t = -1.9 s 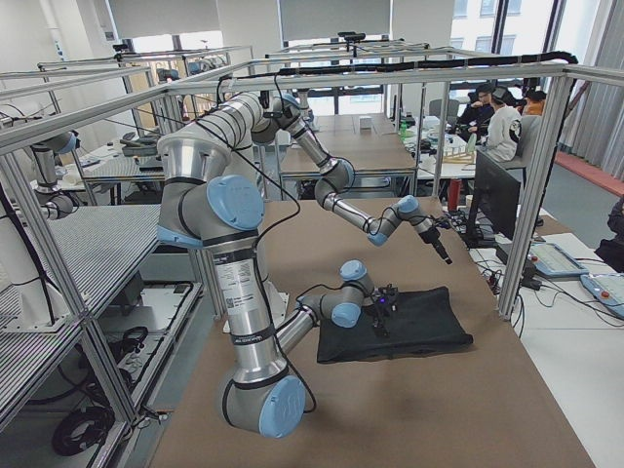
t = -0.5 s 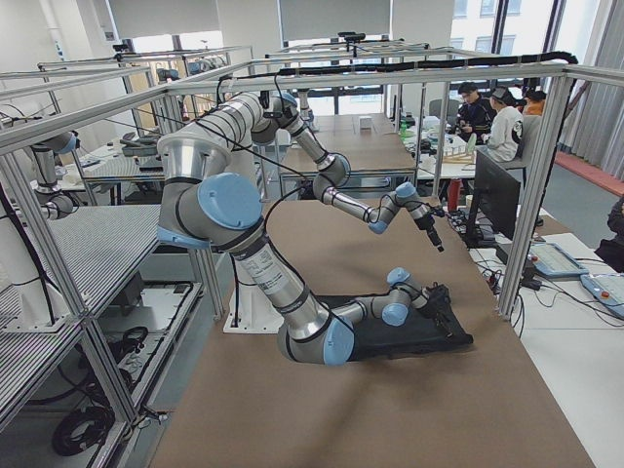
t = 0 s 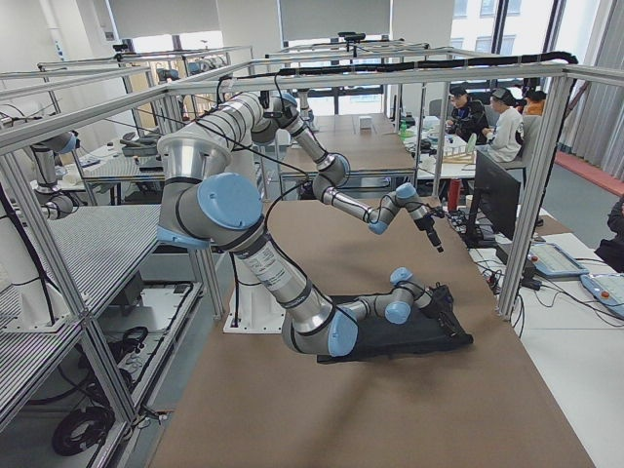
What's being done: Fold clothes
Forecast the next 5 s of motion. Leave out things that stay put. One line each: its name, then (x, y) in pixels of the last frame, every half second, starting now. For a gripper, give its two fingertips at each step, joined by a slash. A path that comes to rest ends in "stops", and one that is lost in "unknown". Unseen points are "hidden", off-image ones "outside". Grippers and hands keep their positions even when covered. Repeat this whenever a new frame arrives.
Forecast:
left gripper: (455, 337)/(449, 330) (458, 337)/(452, 329) (461, 337)/(455, 329) (463, 337)/(457, 330) (461, 337)/(457, 332) (460, 337)/(458, 333) (460, 336)/(458, 333) (461, 335)/(459, 332) (463, 336)/(461, 333) (468, 340)/(465, 338) (472, 345)/(470, 342)

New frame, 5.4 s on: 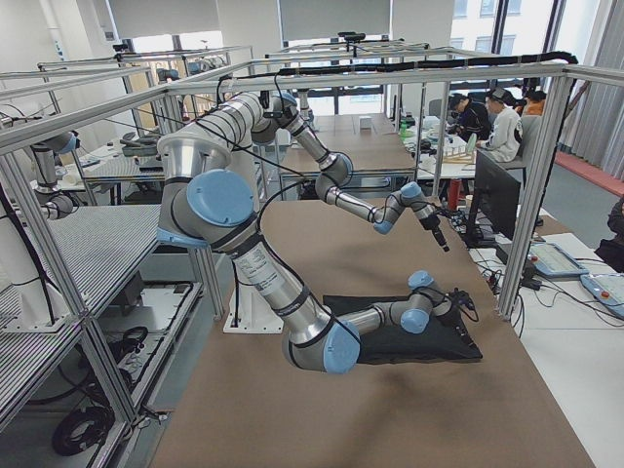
left gripper: (476, 348)/(473, 345) (462, 346)/(458, 340) (452, 355)/(447, 348) (445, 372)/(439, 366) (437, 363)/(432, 357) (428, 342)/(424, 336) (419, 350)/(416, 343) (409, 368)/(408, 359) (399, 383)/(400, 373) (384, 385)/(386, 375) (370, 387)/(372, 376)

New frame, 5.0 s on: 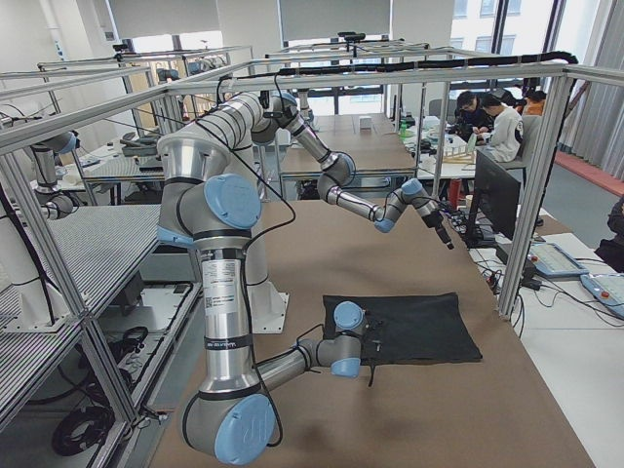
left gripper: (370, 387)/(372, 376) (355, 387)/(358, 376) (341, 386)/(344, 376) (338, 380)/(340, 372) (341, 370)/(343, 366) (346, 364)/(347, 362) (351, 363)/(352, 361) (352, 360)/(353, 358) stops
right gripper: (452, 249)/(451, 246) (452, 249)/(451, 246) (452, 249)/(451, 246) (452, 249)/(451, 246) (450, 249)/(449, 246) (441, 249)/(438, 247) (422, 249)/(416, 247) (394, 264)/(388, 262) (367, 279)/(361, 277) (344, 288)/(338, 285) (330, 289)/(325, 286)

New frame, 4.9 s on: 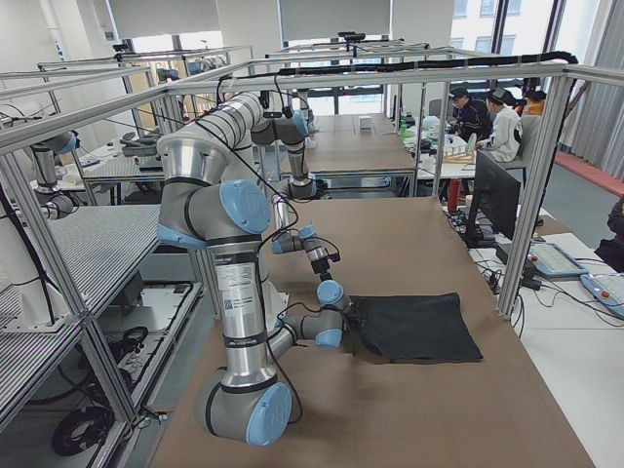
black garment: (407, 328) (407, 328) (406, 327) (402, 324) (397, 321) (393, 322) (390, 322) (390, 323) (395, 324) (400, 325) (408, 326)
left gripper: (354, 357)/(355, 355) (353, 356)/(354, 354) (353, 356)/(354, 354) (348, 353)/(349, 351) (345, 350)/(346, 348) (345, 347)/(346, 346) (345, 344)/(346, 343) (352, 340)/(353, 338) (365, 339)/(366, 337) (379, 341)/(380, 340) (393, 341)/(393, 339)
right gripper: (331, 289)/(326, 285) (327, 292)/(324, 289) (324, 294)/(323, 292) (322, 283)/(320, 281) (323, 272)/(321, 271) (335, 270)/(333, 268) (348, 267)/(346, 266) (361, 264)/(359, 263) (371, 265)/(369, 264) (379, 267)/(377, 266) (389, 268)/(388, 267)

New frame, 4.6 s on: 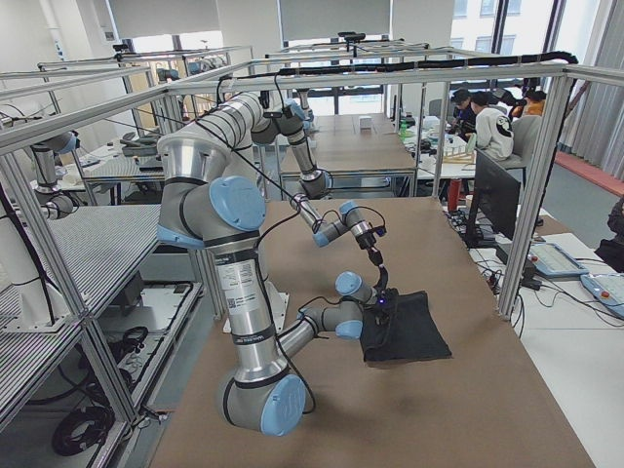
black garment: (402, 326) (410, 327) (419, 328) stops
left gripper: (383, 342)/(384, 340) (396, 340)/(397, 338) (409, 338)/(409, 336) (419, 337)/(417, 334) (422, 338)/(417, 332) (424, 336)/(416, 330) (424, 331)/(415, 326) (423, 326)/(413, 322) (424, 324)/(415, 320) (432, 331)/(424, 324) (456, 346)/(449, 339)
right gripper: (381, 267)/(379, 266) (393, 268)/(391, 267) (404, 269)/(402, 268) (412, 270)/(409, 269) (413, 270)/(409, 270) (417, 268)/(411, 268) (423, 262)/(416, 263) (429, 257)/(421, 258) (429, 251)/(423, 251) (431, 239)/(425, 239) (432, 237)/(426, 237)

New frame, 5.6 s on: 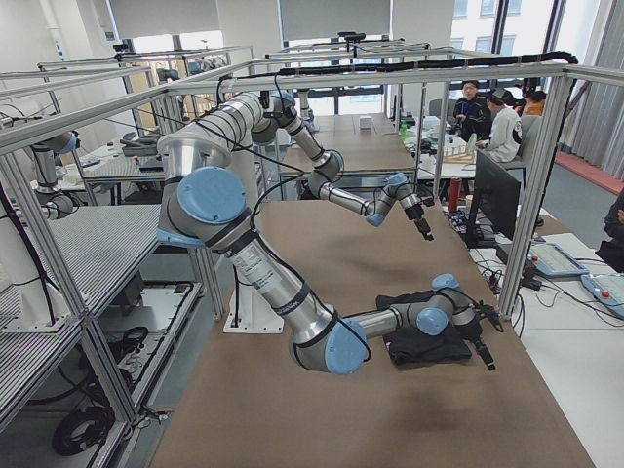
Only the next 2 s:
left gripper: (493, 370)/(487, 361) (528, 398)/(507, 386) (559, 424)/(526, 409) outside outside
right gripper: (432, 240)/(426, 239) (438, 226)/(433, 224) (443, 212)/(439, 209) (432, 191)/(427, 189) (404, 184)/(399, 183)

